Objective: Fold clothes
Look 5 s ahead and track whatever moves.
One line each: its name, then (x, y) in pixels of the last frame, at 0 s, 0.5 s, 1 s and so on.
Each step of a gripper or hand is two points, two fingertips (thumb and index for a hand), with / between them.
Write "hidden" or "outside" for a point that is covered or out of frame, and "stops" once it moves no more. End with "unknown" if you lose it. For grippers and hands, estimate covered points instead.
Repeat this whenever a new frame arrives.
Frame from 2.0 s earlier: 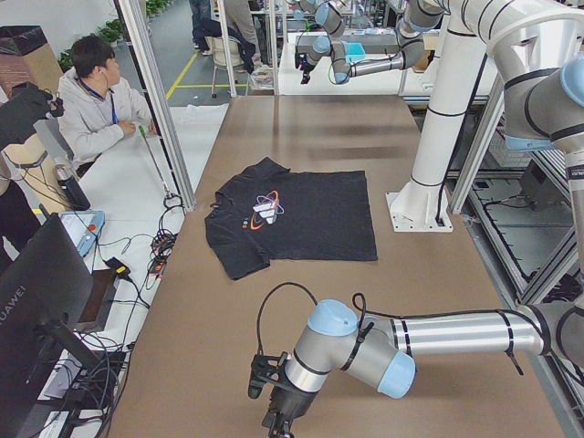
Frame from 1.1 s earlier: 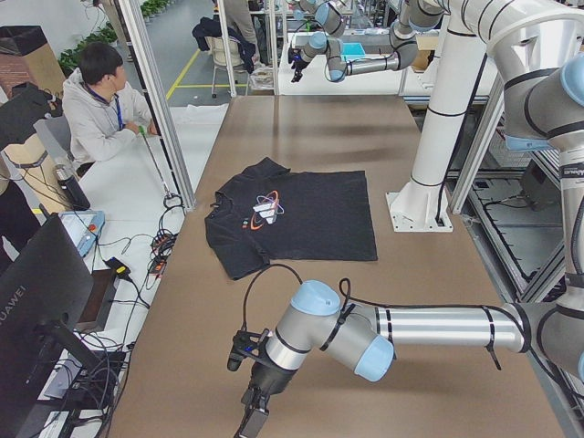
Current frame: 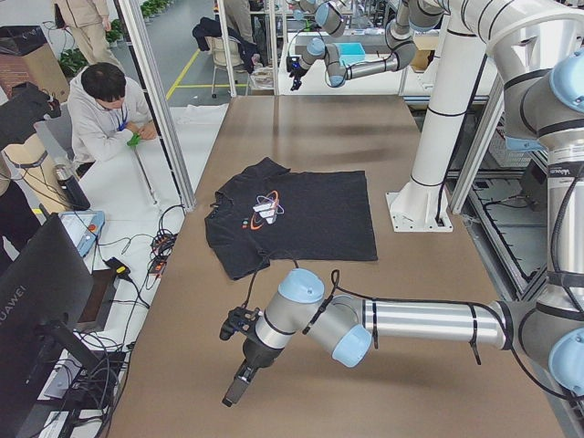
green-handled reacher stick: (143, 169) (143, 169) (143, 169) (144, 169) (144, 169) (144, 170) (148, 169) (155, 168) stops
left gripper: (223, 402)/(229, 407) (210, 358)/(217, 364) (205, 322)/(212, 327) (213, 300)/(220, 304) (222, 278)/(229, 282) (225, 272)/(232, 275) (225, 274)/(231, 277) (225, 275)/(230, 278) (225, 276)/(228, 278) (233, 254)/(235, 256) (242, 229)/(244, 230)
right gripper: (291, 89)/(297, 90) (283, 109)/(288, 110) (277, 124)/(283, 125) (277, 130)/(283, 131) (277, 137)/(283, 138) (278, 140)/(283, 140) stops
hand on the left: (135, 126)/(138, 132) (130, 128)/(132, 134) (127, 130)/(129, 135) (129, 132)/(132, 137) stops

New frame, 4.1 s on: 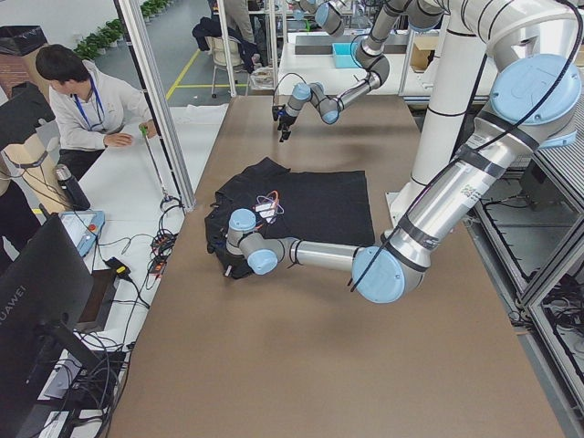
left gripper: (225, 276)/(228, 277) (234, 250)/(237, 252) (243, 225)/(246, 226) (247, 218)/(250, 219) (250, 215)/(253, 216) (254, 212)/(256, 213) (254, 212)/(256, 213) (254, 212)/(256, 213) (254, 212)/(256, 213) (249, 214)/(253, 215) (243, 217)/(248, 219)
right gripper: (279, 141)/(285, 142) (280, 142)/(285, 143) (280, 142)/(286, 143) (279, 144)/(285, 145) (278, 145)/(284, 146) (277, 147)/(283, 148) (264, 157)/(269, 158) (264, 158)/(268, 159) (264, 159)/(267, 160) stops
hand on the right: (144, 126)/(148, 136) (144, 124)/(148, 136) (144, 123)/(148, 136) (144, 123)/(148, 136) (144, 124)/(147, 136) (144, 125)/(147, 136) (144, 125)/(147, 136) (144, 124)/(147, 136) (144, 123)/(148, 135) (141, 125)/(142, 135) (137, 127)/(135, 136)

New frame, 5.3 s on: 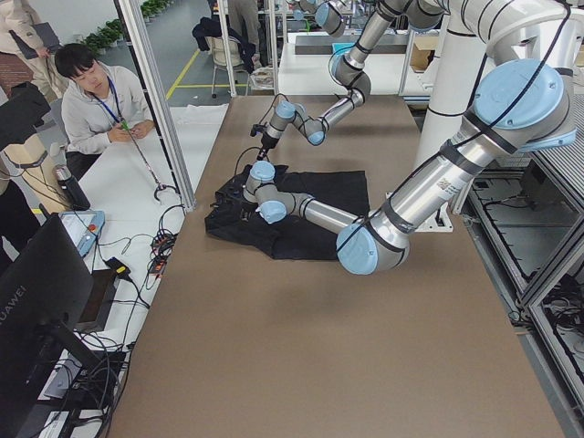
left gripper: (240, 219)/(245, 221) (239, 220)/(245, 223) (238, 222)/(244, 224) (243, 223)/(249, 226) (259, 223)/(265, 226) (291, 234)/(298, 236) (332, 248)/(339, 250) (364, 260)/(372, 262) (372, 265)/(381, 267) stops
right gripper: (258, 160)/(261, 161) (257, 169)/(260, 170) (256, 179)/(259, 180) (261, 182)/(265, 183) (278, 174)/(283, 175) (302, 170)/(308, 171) (331, 168)/(336, 169) (352, 166)/(358, 167) stops
hand on the left: (123, 127)/(131, 137) (124, 125)/(132, 135) (125, 124)/(132, 134) (126, 124)/(133, 133) (128, 127)/(135, 132) (129, 128)/(135, 132) (129, 128)/(135, 132) (129, 129)/(135, 132) (128, 128)/(135, 132) (118, 114)/(124, 113) (102, 90)/(106, 83)

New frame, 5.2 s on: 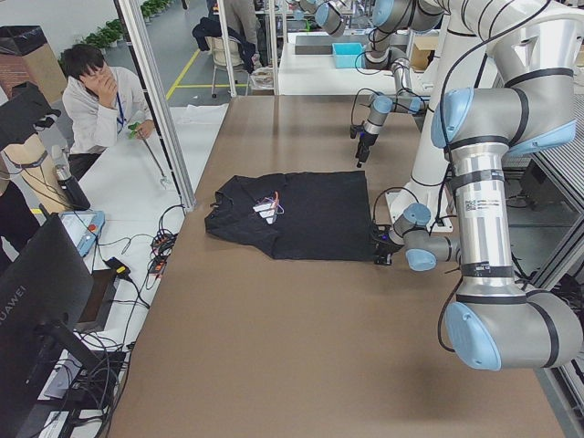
black printed t-shirt: (295, 215) (295, 215) (295, 215) (295, 215) (295, 215) (295, 215) (295, 215) (294, 215) (295, 212) (297, 207) (300, 201)
left gripper: (375, 264)/(385, 266) (376, 262)/(382, 263) (377, 260)/(381, 262) (377, 260)/(381, 262) (377, 260)/(381, 262) (377, 260)/(381, 262) (376, 258)/(380, 260) (374, 249)/(377, 251) (374, 236)/(377, 238) (376, 219)/(379, 221) (379, 203)/(382, 204)
right gripper: (356, 166)/(361, 167) (356, 167)/(362, 168) (357, 168)/(363, 169) (359, 170)/(365, 171) (361, 172)/(365, 173) (362, 172)/(365, 173) (362, 172)/(364, 172) (361, 168)/(363, 169) (362, 161)/(364, 162) (366, 153)/(368, 154) (369, 144)/(372, 145)

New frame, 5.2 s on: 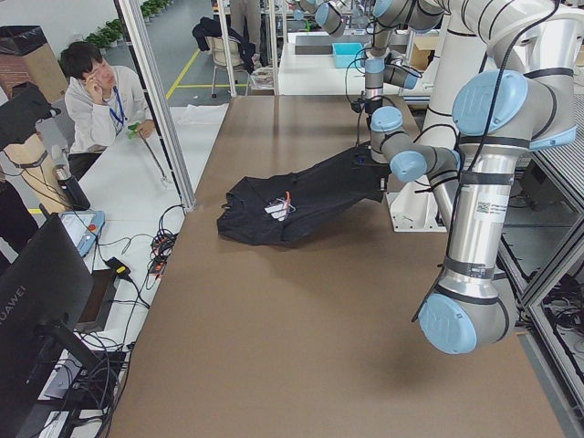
black printed t-shirt: (300, 200) (325, 209) (332, 215) (325, 217) (320, 219) (316, 220) stops
left gripper: (380, 197)/(382, 198) (389, 199)/(392, 200) (373, 204)/(376, 205) (337, 212)/(339, 213) (307, 225)/(310, 226) (286, 244)/(289, 245) (286, 251)/(291, 252) (294, 252)/(301, 254) (316, 264)/(324, 266) (339, 276)/(347, 279) (343, 277)/(349, 279)
right gripper: (370, 141)/(373, 142) (377, 142)/(380, 143) (367, 143)/(370, 144) (342, 145)/(345, 146) (322, 151)/(325, 152) (309, 163)/(311, 164) (303, 166)/(307, 167) stops
hand on the left: (89, 87)/(93, 78) (85, 87)/(86, 78) (86, 86)/(86, 75) (92, 83)/(91, 72) (95, 82)/(94, 70) (95, 83)/(96, 72) (98, 84)/(100, 74) (102, 86)/(105, 76) (93, 87)/(94, 77) (85, 87)/(83, 78) (97, 99)/(98, 95)

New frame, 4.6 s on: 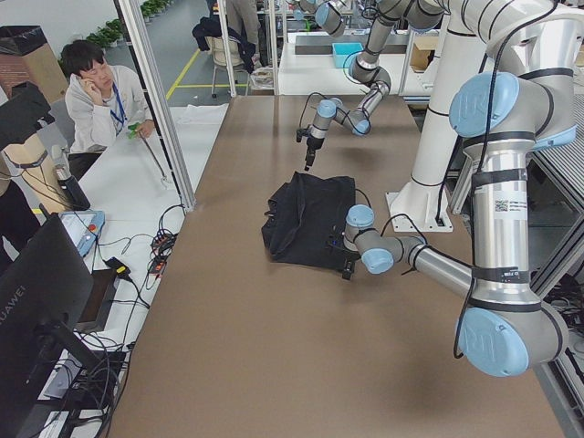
black printed t-shirt: (312, 223) (312, 223) (312, 223) (312, 223) (310, 223) (303, 224) (290, 224) (283, 223) (278, 221) stops
left gripper: (342, 277)/(349, 280) (343, 277)/(349, 279) (345, 276)/(349, 278) (345, 275)/(349, 276) (339, 273)/(342, 274) (311, 270)/(314, 271) (255, 265)/(259, 266) (228, 252)/(232, 254) (211, 239)/(214, 241) (206, 247)/(210, 250) (200, 256)/(206, 259)
right gripper: (304, 170)/(309, 171) (304, 170)/(310, 171) (305, 170)/(310, 171) (305, 171)/(310, 172) (305, 171)/(310, 172) (305, 171)/(310, 172) (305, 171)/(310, 172) (305, 171)/(310, 172) (305, 172)/(310, 173) (309, 181)/(314, 182) (313, 189)/(317, 190)
hand on the left: (84, 88)/(82, 78) (99, 101)/(100, 98) (115, 115)/(119, 117) (128, 127)/(135, 134) stops

